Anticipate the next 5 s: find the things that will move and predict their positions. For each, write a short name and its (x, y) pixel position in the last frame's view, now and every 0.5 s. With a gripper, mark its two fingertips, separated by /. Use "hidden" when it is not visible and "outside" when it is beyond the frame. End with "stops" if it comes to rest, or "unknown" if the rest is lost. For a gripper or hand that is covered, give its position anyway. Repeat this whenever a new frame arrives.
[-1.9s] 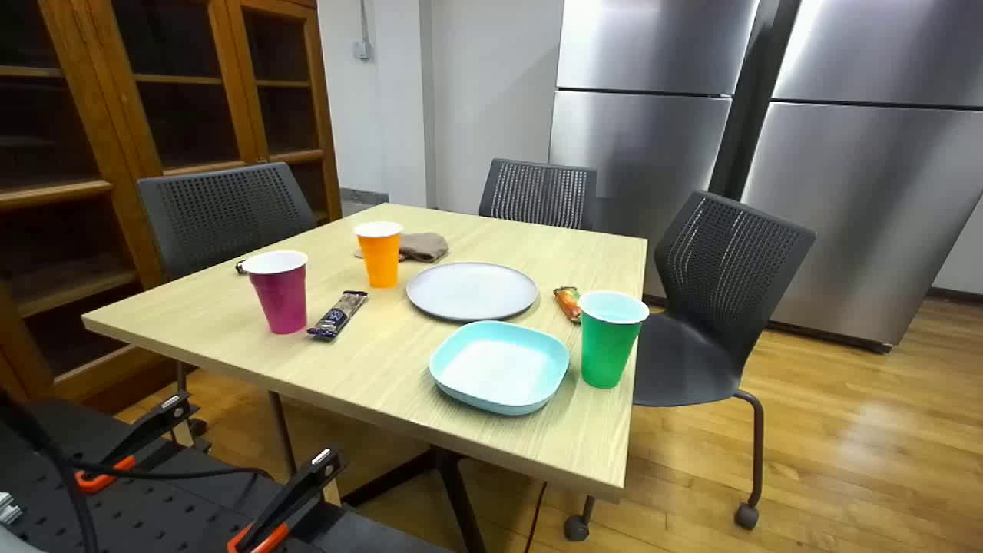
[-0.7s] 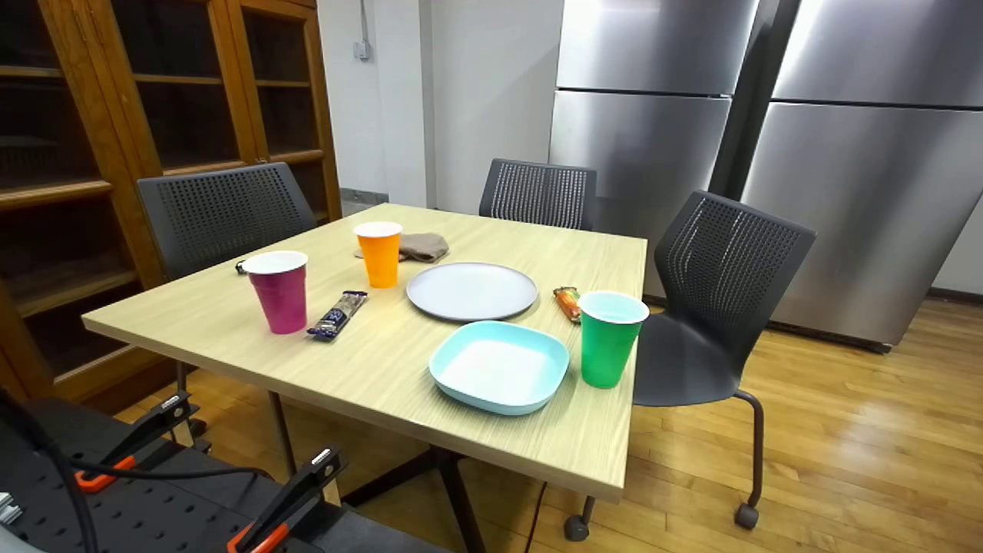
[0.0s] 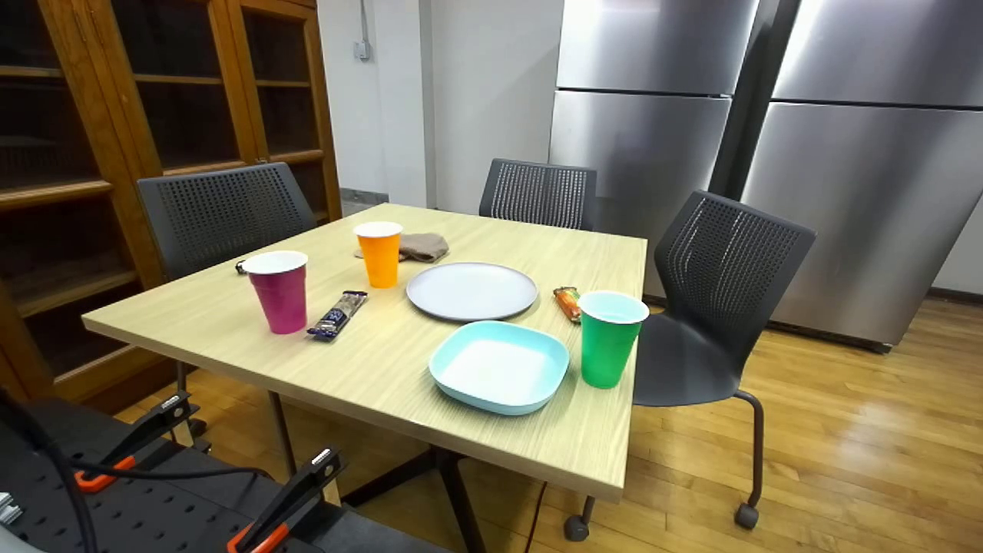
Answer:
gripper: outside (268, 3)/(202, 13) (316, 48)/(261, 52) (357, 90)/(312, 87) (389, 153)/(352, 147) (410, 188)/(377, 183) (411, 188)/(379, 184) (411, 188)/(379, 184) (411, 188)/(379, 184) (411, 198)/(378, 194) (407, 212)/(374, 206)

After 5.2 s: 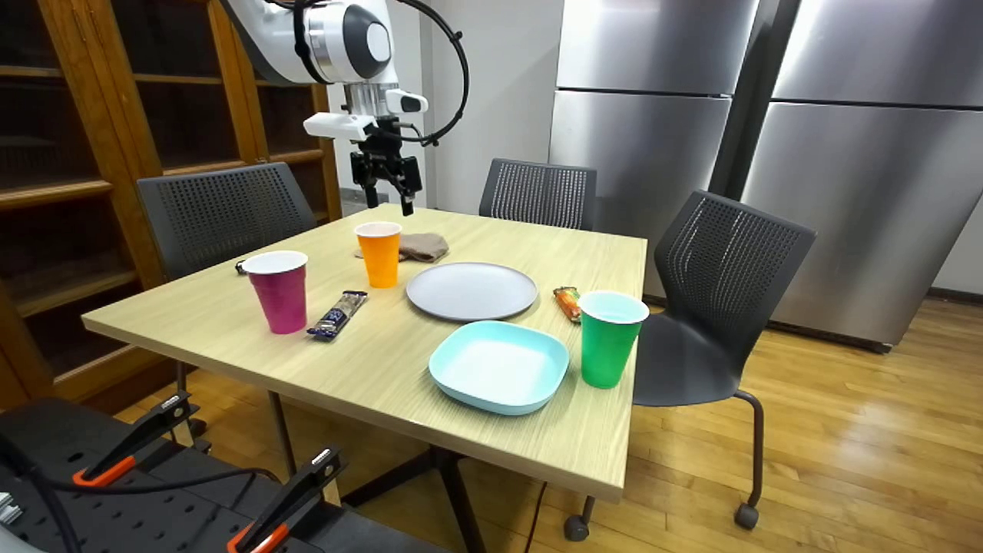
orange cup: (379, 253) (379, 253) (379, 253) (379, 253) (379, 253) (380, 253) (382, 252) (389, 241) (397, 230) (412, 223) (436, 220)
gripper: (406, 215)/(374, 208) (410, 220)/(378, 212) (413, 226)/(380, 218) (414, 236)/(381, 228) (414, 244)/(382, 235) (404, 247)/(390, 244) (396, 245)/(395, 245) (396, 244)/(395, 244) (407, 227)/(406, 226) (427, 217)/(426, 216) (451, 216)/(450, 216)

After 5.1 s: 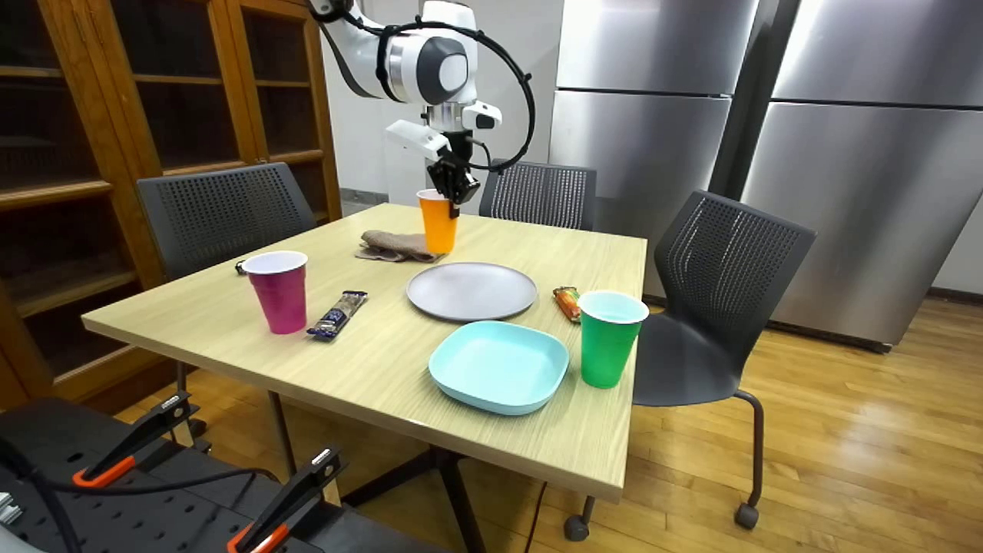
orange cup: (439, 220) (447, 233) (450, 242) (454, 246) stops
gripper: (453, 217)/(452, 217) (462, 231)/(461, 230) (464, 240)/(463, 239) (470, 242)/(461, 237) (479, 238)/(454, 224) (485, 223)/(457, 209) (498, 213)/(467, 201) (497, 213)/(466, 202) (498, 213)/(467, 202) (518, 191)/(487, 179) (527, 186)/(496, 167)

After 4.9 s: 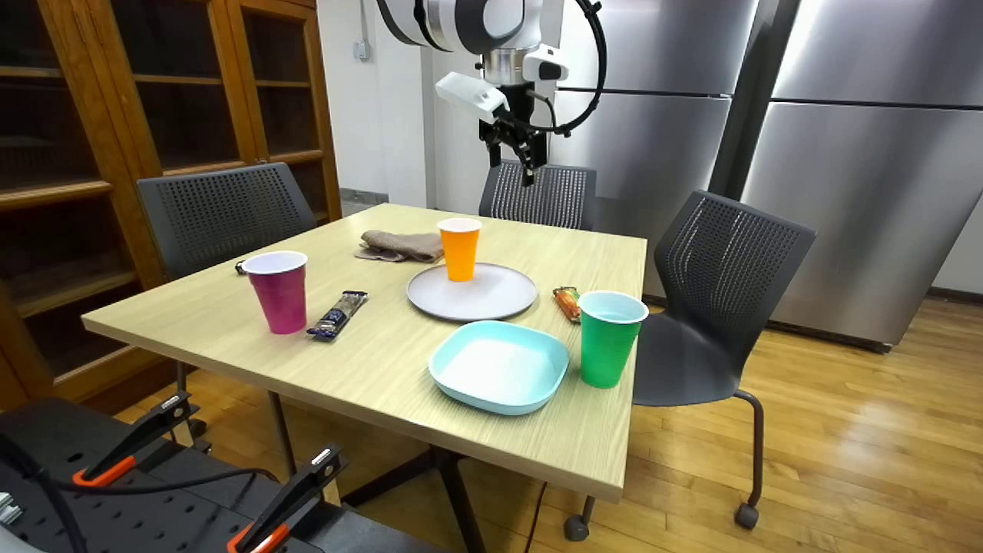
gripper: (527, 185)/(496, 167) (531, 197)/(502, 174) (556, 212)/(526, 189) (578, 223)/(546, 201) (579, 225)/(548, 203) (579, 225)/(548, 203) (579, 225)/(548, 203) (583, 228)/(551, 205) (592, 230)/(559, 209) (597, 236)/(562, 214) (607, 247)/(570, 226)

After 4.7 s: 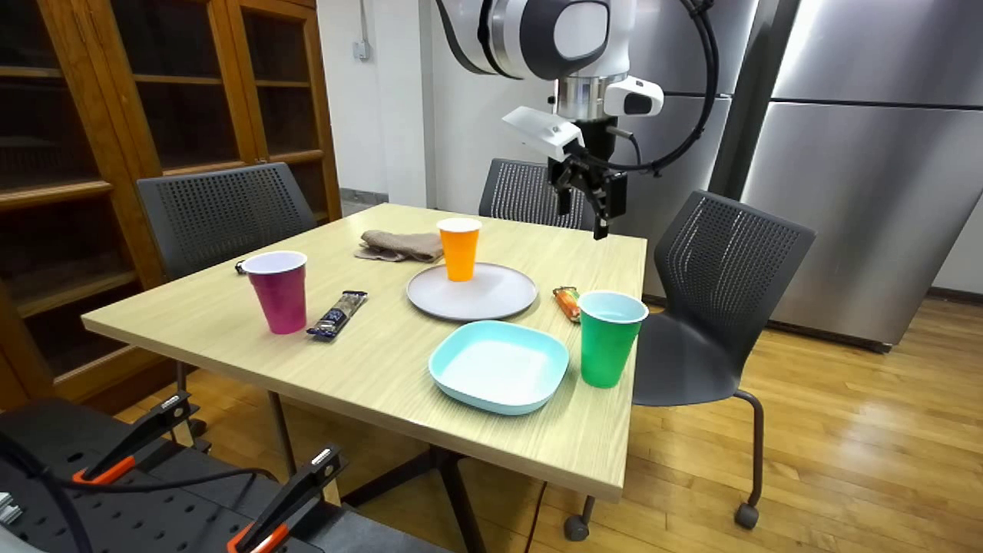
green cup: (608, 336) (608, 336) (608, 336) (608, 336) (608, 336) (608, 336) (603, 333) (604, 331) (603, 316) (599, 294) (595, 273)
gripper: (599, 238)/(564, 216) (609, 256)/(570, 235) (607, 279)/(568, 257) (605, 296)/(567, 273) (603, 308)/(564, 284) (596, 310)/(571, 294) (585, 305)/(582, 303) (587, 302)/(585, 300) (600, 292)/(598, 291) (608, 267)/(605, 266) (583, 249)/(580, 248)

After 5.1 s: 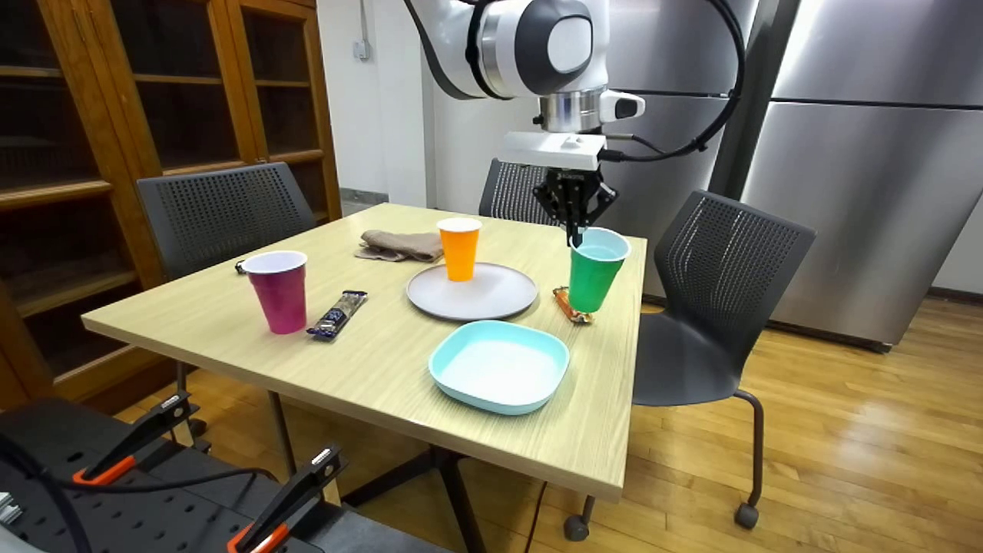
green cup: (594, 267) (575, 258) (554, 253) (543, 252) (532, 253) (526, 260) (518, 264) stops
gripper: (576, 247)/(573, 246) (556, 239)/(553, 239) (533, 236)/(530, 236) (526, 235)/(523, 235) (513, 238)/(511, 238) (506, 245)/(504, 245) (511, 246)/(496, 248) (521, 231)/(481, 234) (527, 215)/(482, 214) (527, 203)/(480, 201) (513, 207)/(464, 201)

